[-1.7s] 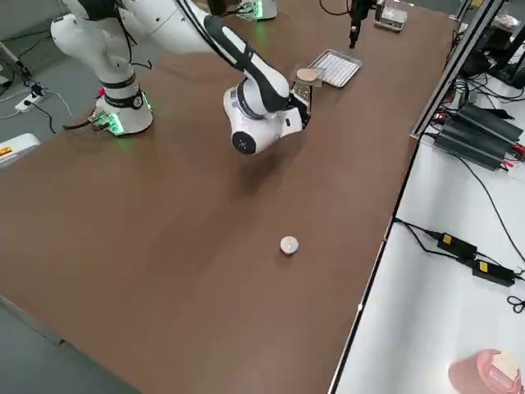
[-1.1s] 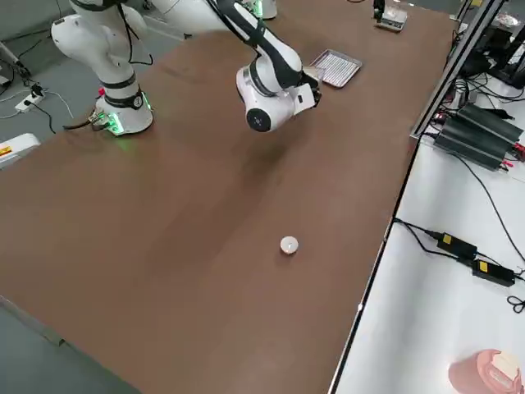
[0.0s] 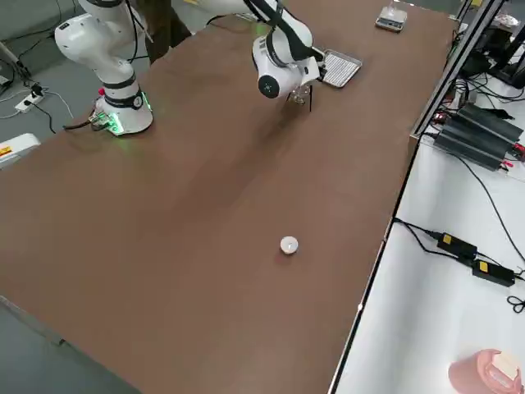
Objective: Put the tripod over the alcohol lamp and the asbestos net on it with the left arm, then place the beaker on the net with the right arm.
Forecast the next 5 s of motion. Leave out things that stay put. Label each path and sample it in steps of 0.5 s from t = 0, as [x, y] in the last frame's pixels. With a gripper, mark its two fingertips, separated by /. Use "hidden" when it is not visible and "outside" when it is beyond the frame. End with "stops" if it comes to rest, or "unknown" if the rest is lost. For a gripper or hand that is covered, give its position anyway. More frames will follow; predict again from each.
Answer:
left gripper: [308, 61]/[325, 68] [307, 61]/[323, 68] [305, 61]/[321, 68] [304, 61]/[321, 69] [304, 62]/[321, 69] [304, 62]/[321, 70] [303, 63]/[322, 72] [302, 64]/[323, 75] [299, 65]/[322, 77] [297, 68]/[319, 79] [299, 73]/[320, 85]

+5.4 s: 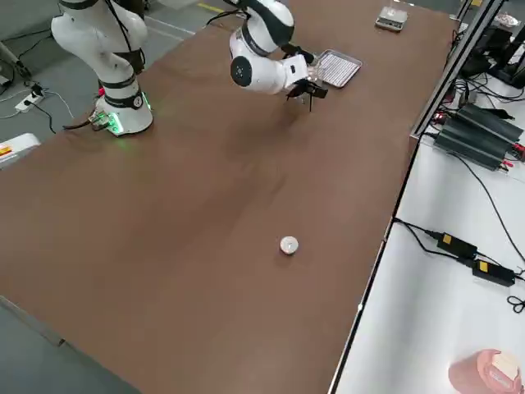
left gripper: [306, 82]/[326, 93] [316, 81]/[335, 92] [325, 80]/[343, 92] [335, 80]/[351, 93] [343, 83]/[357, 97] [347, 85]/[357, 99] [341, 83]/[349, 97] [336, 81]/[341, 95] [332, 78]/[334, 91] [328, 71]/[328, 84] [322, 75]/[318, 89]

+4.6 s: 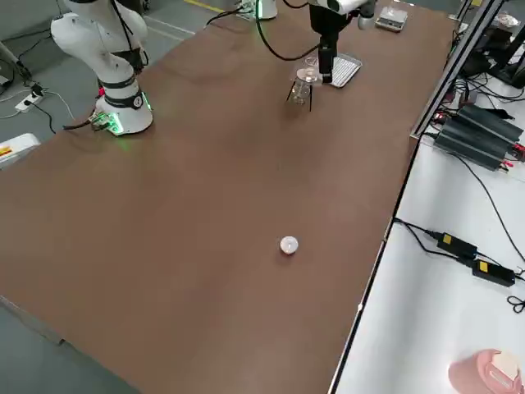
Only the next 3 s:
left gripper: [327, 70]/[327, 83] [321, 76]/[316, 90] [314, 82]/[304, 98] [310, 71]/[298, 88] [307, 56]/[292, 73] [305, 48]/[288, 66] [304, 51]/[287, 68]

